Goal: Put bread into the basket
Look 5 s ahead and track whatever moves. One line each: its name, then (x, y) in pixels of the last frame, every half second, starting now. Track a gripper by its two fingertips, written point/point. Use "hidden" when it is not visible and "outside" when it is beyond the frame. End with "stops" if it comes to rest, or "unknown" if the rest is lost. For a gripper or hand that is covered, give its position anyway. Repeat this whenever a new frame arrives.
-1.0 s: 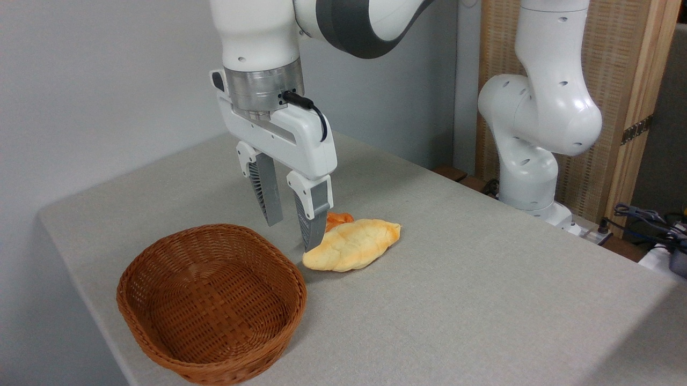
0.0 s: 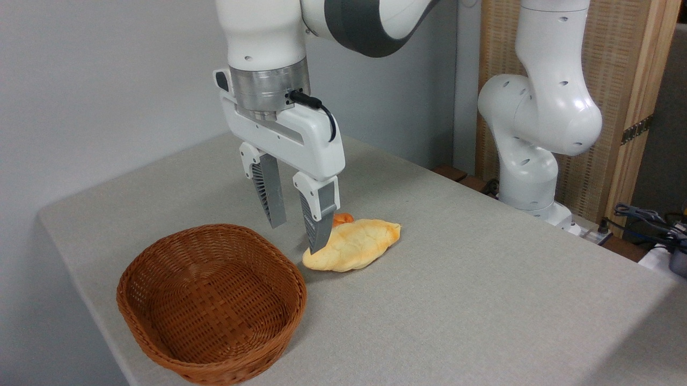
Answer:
long golden bread: (351, 246) (351, 246) (351, 246) (352, 246) (354, 246) (356, 247) (358, 247) (339, 236) (278, 243) (244, 255) (238, 273)
robot gripper: (278, 225)/(317, 251) (283, 222)/(324, 248) (307, 223)/(337, 250) (325, 230)/(355, 255) (341, 236)/(369, 259) (347, 239)/(365, 255) (351, 241)/(361, 249) (334, 230)/(344, 239) (274, 236)/(283, 247) (240, 248)/(252, 259) (236, 243)/(258, 267)

